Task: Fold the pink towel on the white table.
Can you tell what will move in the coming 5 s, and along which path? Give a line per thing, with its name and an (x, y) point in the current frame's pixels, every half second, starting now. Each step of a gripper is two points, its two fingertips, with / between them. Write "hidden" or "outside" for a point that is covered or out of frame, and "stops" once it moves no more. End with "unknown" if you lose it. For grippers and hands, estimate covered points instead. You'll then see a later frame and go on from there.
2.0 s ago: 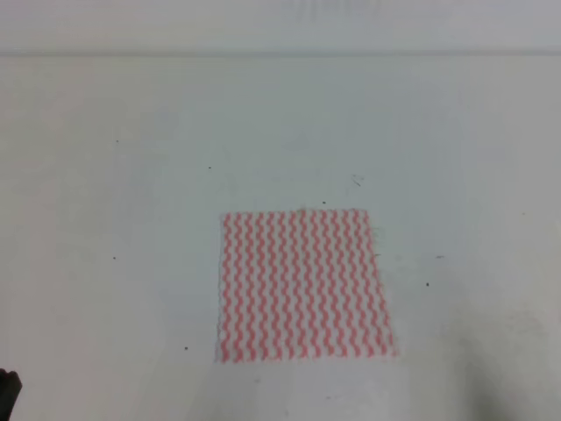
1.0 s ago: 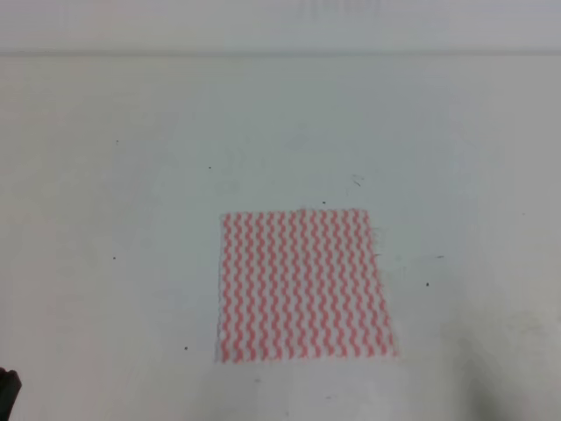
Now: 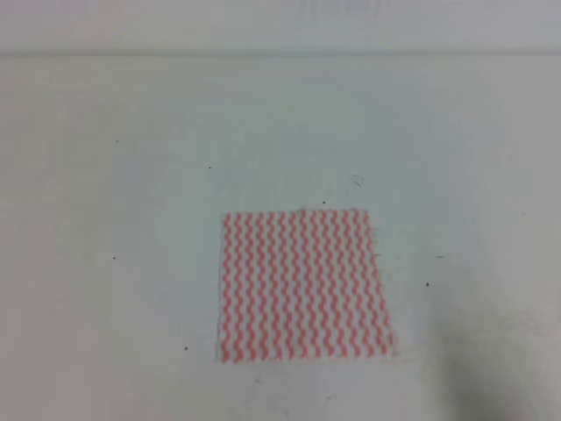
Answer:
robot's left gripper: outside outside (43, 297)/(44, 297) (93, 272)/(94, 272) (111, 260)/(111, 260) (115, 268)/(116, 268) (121, 281)/(122, 281) stops
robot's right gripper: outside outside outside (544, 344)/(544, 344) (460, 341)/(460, 341) (375, 364)/(375, 364) (372, 345)/(402, 351) (359, 336)/(408, 350) (358, 347)/(405, 360) (360, 354)/(403, 366) (370, 358)/(395, 365)

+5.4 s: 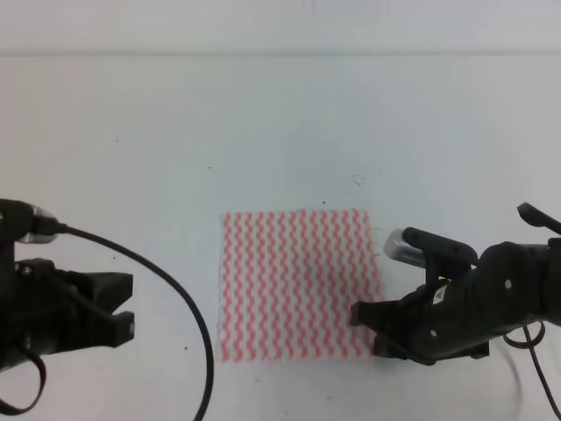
pink and white zigzag towel: (302, 285) (299, 282) (297, 275) (298, 271) (299, 268) stops
robot's left gripper: (124, 285)/(124, 285) (142, 292)/(143, 292) (167, 287)/(167, 288) (197, 296)/(200, 302) (209, 297)/(212, 304) (215, 299)/(229, 339) (216, 295)/(233, 348) (219, 301)/(235, 352) (218, 300)/(234, 344) (225, 315)/(230, 330) (233, 311)/(233, 312)
robot's right gripper: (379, 360)/(386, 362) (372, 326)/(374, 327) (366, 295)/(369, 295) (362, 283)/(364, 284) (358, 271)/(361, 271) stops

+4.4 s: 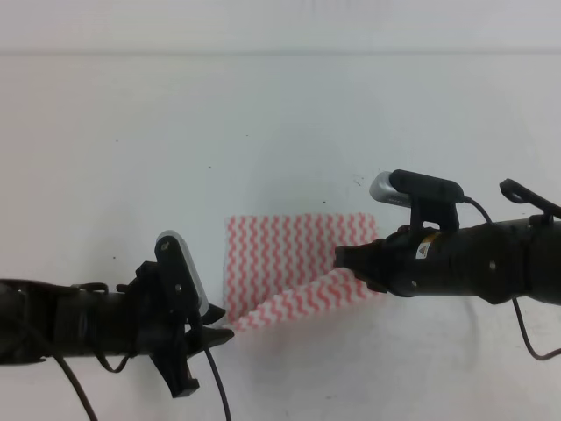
pink and white zigzag towel: (299, 266) (300, 264) (301, 262) (303, 257) (303, 255) (303, 253) stops
robot's left gripper: (222, 312)/(230, 335) (232, 314)/(232, 315) (235, 293)/(235, 293) (228, 261)/(228, 261) (227, 249)/(227, 249) (229, 249)/(229, 249) (225, 252)/(225, 252) (226, 239)/(227, 239) stops
robot's right gripper: (359, 271)/(361, 272) (359, 272)/(361, 272) (359, 269)/(360, 269) (360, 260)/(361, 260) (367, 244)/(368, 244) (364, 241)/(365, 241) (361, 245)/(362, 246) (364, 237)/(365, 237) stops

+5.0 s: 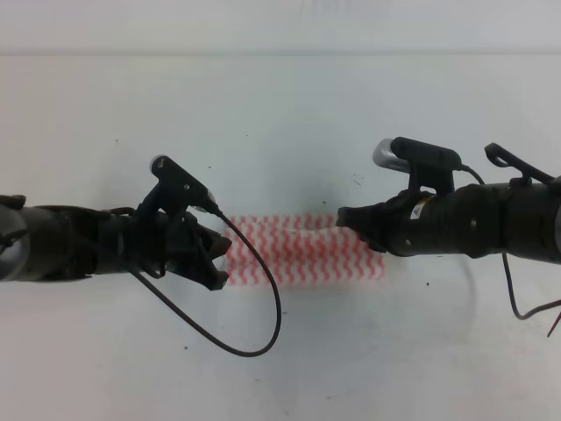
robot's left gripper: (228, 241)/(228, 241) (231, 232)/(231, 232) (233, 212)/(234, 212) (235, 214)/(235, 214) (233, 215)/(234, 215) (232, 215)/(233, 215) (232, 215)/(232, 215) (232, 222)/(232, 222) (226, 222)/(232, 227) (208, 178)/(248, 208) (242, 188)/(256, 198)
robot's right gripper: (363, 236)/(363, 236) (363, 236)/(363, 236) (362, 223)/(362, 223) (363, 220)/(363, 220) (363, 220)/(363, 220) (363, 220)/(363, 220) (363, 220)/(363, 220) (363, 221)/(363, 221) (363, 224)/(363, 224) stops

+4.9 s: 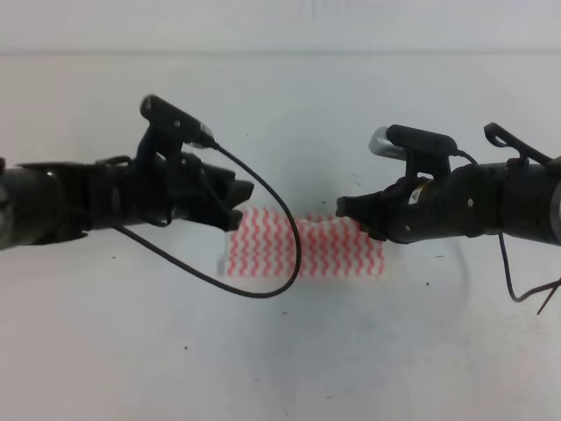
robot's left gripper: (235, 176)/(256, 191) (253, 223)/(258, 228) (249, 228)/(252, 231) (265, 232)/(265, 232) (287, 230)/(287, 230) (311, 239)/(311, 240) (326, 232)/(326, 232) (325, 226)/(325, 226) (304, 182)/(305, 182) (269, 175)/(269, 175) (279, 230)/(280, 231)
robot's right gripper: (363, 225)/(363, 226) (363, 227)/(363, 227) (363, 227)/(363, 227) (363, 227)/(363, 227) (363, 227)/(363, 227) (363, 226)/(363, 226) (363, 226)/(363, 226) (355, 225)/(371, 229) (354, 210)/(388, 216) (368, 190)/(374, 191) (362, 201)/(362, 201)

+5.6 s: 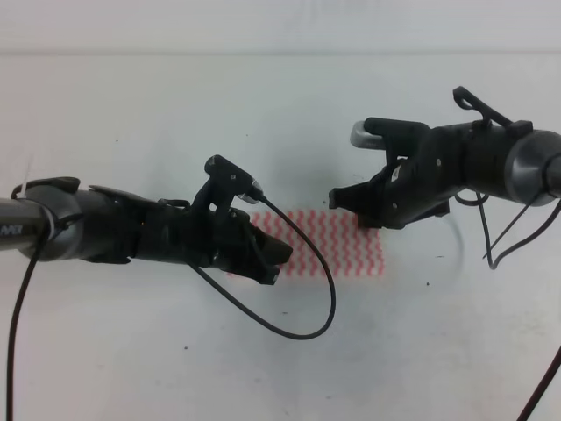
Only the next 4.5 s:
robot's left gripper: (287, 253)/(288, 254) (289, 251)/(290, 252) (286, 236)/(286, 236) (278, 255)/(278, 255) (280, 266)/(280, 266) (290, 268)/(290, 268) (303, 275)/(303, 276) (284, 241)/(285, 241) (277, 250)/(277, 250) (282, 199)/(282, 199)
robot's right gripper: (359, 222)/(359, 222) (362, 230)/(362, 230) (366, 217)/(366, 217) (358, 242)/(358, 242) (360, 271)/(360, 271) (358, 256)/(358, 256) (355, 249)/(355, 249) (353, 243)/(353, 243) (351, 240)/(351, 240) (351, 238)/(351, 238)

